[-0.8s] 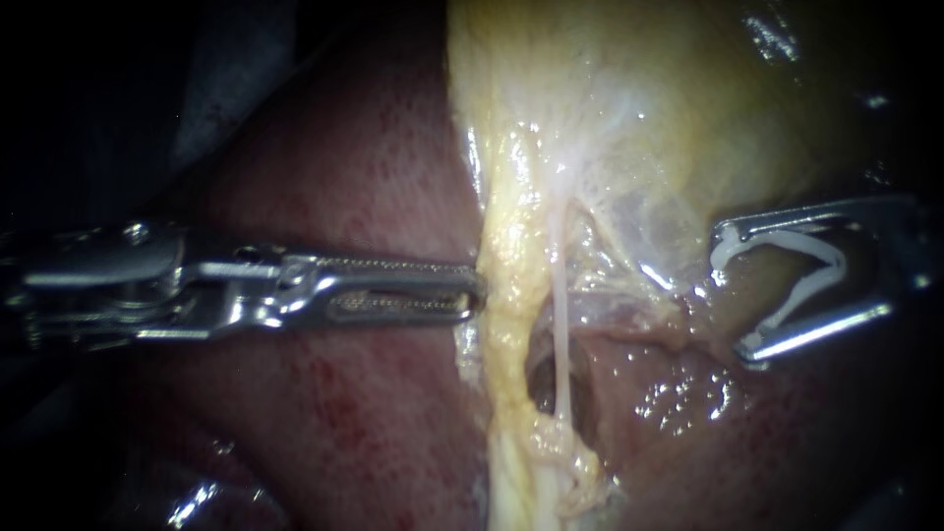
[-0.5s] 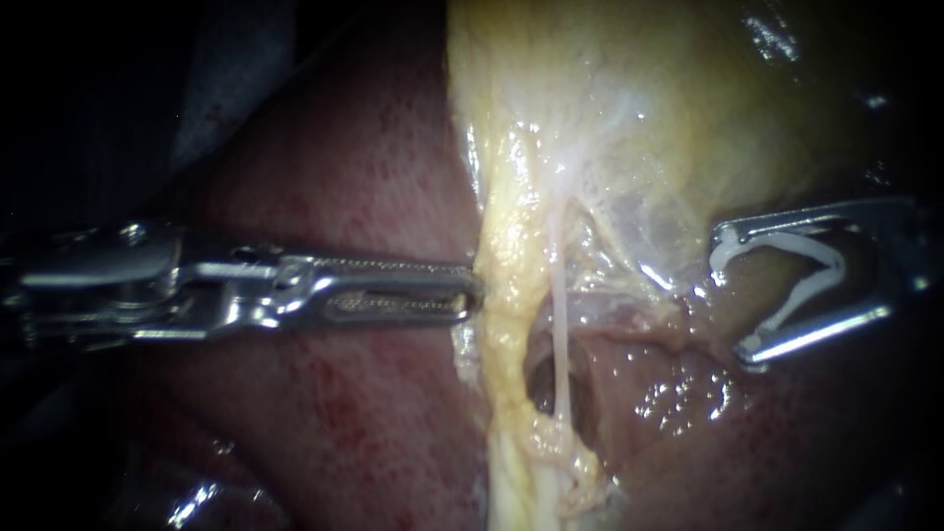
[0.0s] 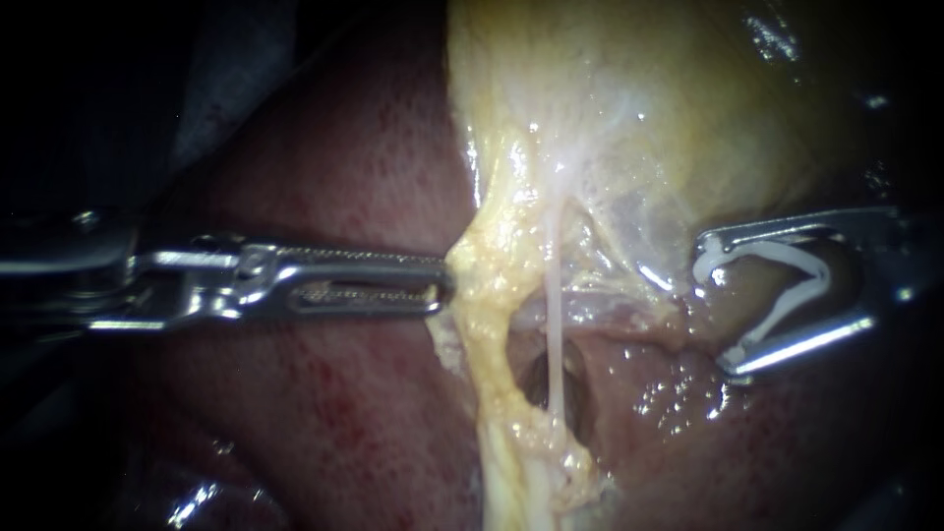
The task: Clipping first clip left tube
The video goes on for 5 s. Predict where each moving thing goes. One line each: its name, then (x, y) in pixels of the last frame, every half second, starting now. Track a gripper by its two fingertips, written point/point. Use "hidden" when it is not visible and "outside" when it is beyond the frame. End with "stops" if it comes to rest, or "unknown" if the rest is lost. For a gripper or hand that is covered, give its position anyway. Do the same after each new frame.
white surgical clip: (767, 294) (715, 322) (667, 348) (621, 372) (576, 396) (550, 425) (527, 437) (485, 450) (487, 442) (489, 434) (490, 429)
yellowish tissue tube: (487, 329) (492, 345) (494, 352) stops
left gripper: (447, 292)/(454, 280) (460, 314)/(464, 301) (465, 325)/(468, 312) stops
right gripper: (698, 243)/(724, 373) (649, 270)/(669, 403) (607, 295)/(619, 425) (568, 319)/(571, 442) (530, 343)/(523, 460) (509, 375)/(499, 491) (479, 386)/(476, 507) (432, 409)/(440, 516) (433, 415)/(438, 490) (434, 422)/(436, 464) (435, 426)/(435, 448)

